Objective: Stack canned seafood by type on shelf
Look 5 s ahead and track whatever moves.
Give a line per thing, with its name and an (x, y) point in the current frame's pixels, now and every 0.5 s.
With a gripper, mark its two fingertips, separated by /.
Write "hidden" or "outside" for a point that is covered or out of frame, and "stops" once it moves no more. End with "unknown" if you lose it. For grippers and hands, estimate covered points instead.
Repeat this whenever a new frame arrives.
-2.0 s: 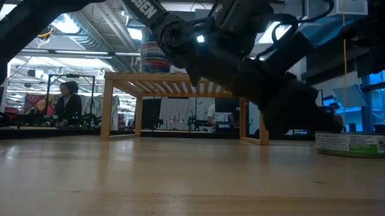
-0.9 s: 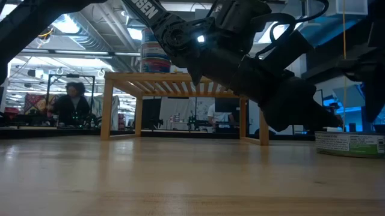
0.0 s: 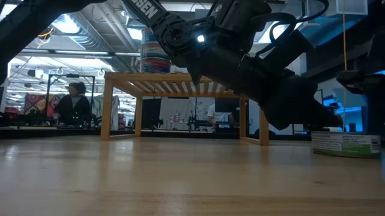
green-labeled seafood can: (346, 145) (336, 144) (336, 144) (339, 138) (337, 133) (331, 128) (325, 124) (320, 99) (310, 55) (259, 19) (239, 37)
robot's left gripper: (326, 112)/(339, 121) (326, 112)/(339, 121) (335, 101)/(349, 110) (340, 99)/(351, 116) (332, 103)/(336, 127) (327, 106)/(330, 131) (323, 106)/(326, 130) (324, 111)/(328, 125) (311, 48)/(315, 58) (262, 5)/(264, 15) (245, 28)/(246, 37)
robot's right gripper: outside/(376, 137) (378, 149)/(364, 144) (365, 139)/(364, 139) (360, 121)/(360, 120) (354, 115)/(354, 115) (341, 104)/(341, 104) (332, 99)/(332, 99) (343, 100)/(334, 101) (355, 41)/(336, 44) outside (305, 5)/(295, 1)

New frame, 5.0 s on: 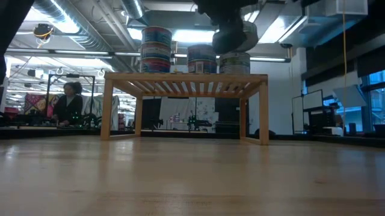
green-labeled seafood can: (239, 37) (237, 39) (235, 40) (233, 40) (231, 41) (231, 41) (230, 42) stops
robot's left gripper: (245, 28)/(246, 37) (243, 31)/(244, 40) (242, 32)/(243, 41) (242, 32)/(243, 42) (242, 32)/(243, 42) (246, 33)/(247, 42) (246, 35)/(247, 44) stops
robot's right gripper: (305, 5)/(295, 1) (270, 25)/(265, 20) (252, 29)/(247, 27) (251, 36)/(246, 34) stops

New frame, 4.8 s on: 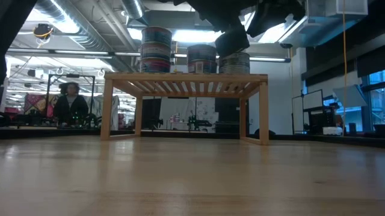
green-labeled seafood can: (232, 43) (233, 46) (233, 46) (233, 47) (233, 47) (233, 47) (233, 47) (233, 48) stops
robot's left gripper: (246, 32)/(249, 45) (248, 34)/(250, 46) (249, 34)/(251, 46) (249, 29)/(253, 42) (252, 28)/(255, 40) (255, 24)/(259, 36) (250, 20)/(255, 33) (235, 30)/(239, 43) (232, 33)/(236, 46) (244, 17)/(250, 30) outside
robot's right gripper: (252, 37)/(248, 34) (251, 35)/(247, 33) (250, 35)/(247, 33) (249, 42)/(247, 39) (250, 42)/(249, 38) (253, 38)/(251, 35) (260, 39)/(258, 36) (262, 41)/(260, 37) (262, 40)/(260, 37) (266, 33)/(262, 31) outside/(320, 8)

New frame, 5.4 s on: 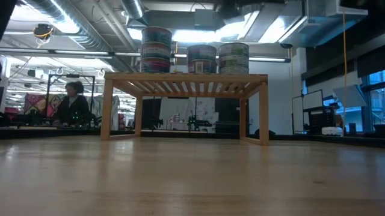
robot's left gripper: outside (304, 28)/outside (303, 29)/outside (301, 32)/outside stops

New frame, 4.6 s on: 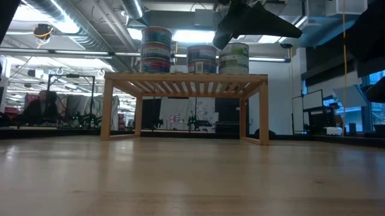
blue and pink seafood can: hidden hidden hidden hidden hidden hidden hidden (368, 149) (310, 144) (291, 142) (280, 140)
robot's left gripper: (301, 32)/outside (301, 31)/outside (300, 33)/outside (299, 34)/(328, 1) (300, 33)/(328, 0) (300, 30)/outside (279, 26)/outside (228, 31)/(243, 6) (174, 33)/(188, 6) (216, 44)/(226, 22) (257, 60)/(260, 63)
robot's right gripper: outside outside outside outside outside outside outside (359, 128)/(358, 128) (296, 127)/(296, 127) (286, 126)/(287, 126) (280, 127)/(280, 127)

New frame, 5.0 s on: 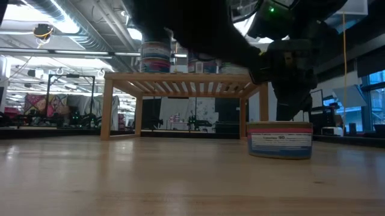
blue and pink seafood can: (280, 140) (283, 139) (303, 127) (301, 127) (293, 127) (291, 127) (292, 127) (293, 127) (295, 127) (288, 127) (290, 126)
robot's left gripper: (257, 60)/(260, 63) (264, 110)/(260, 132) (275, 97)/(274, 119) (275, 91)/(284, 104) (278, 95)/(287, 105) (272, 96)/(283, 104) (274, 95)/(283, 106) (271, 96)/(284, 107) (277, 101)/(289, 109) (270, 112)/(283, 118) (273, 112)/(281, 117)
robot's right gripper: (280, 127)/(280, 127) (287, 129)/(287, 129) (296, 135)/(296, 135) (294, 134)/(294, 134) (280, 127)/(280, 127) (280, 127)/(280, 127) (281, 126)/(281, 126) (281, 126)/(281, 126) (278, 123)/(278, 123) (272, 124)/(272, 124) (281, 129)/(281, 129)

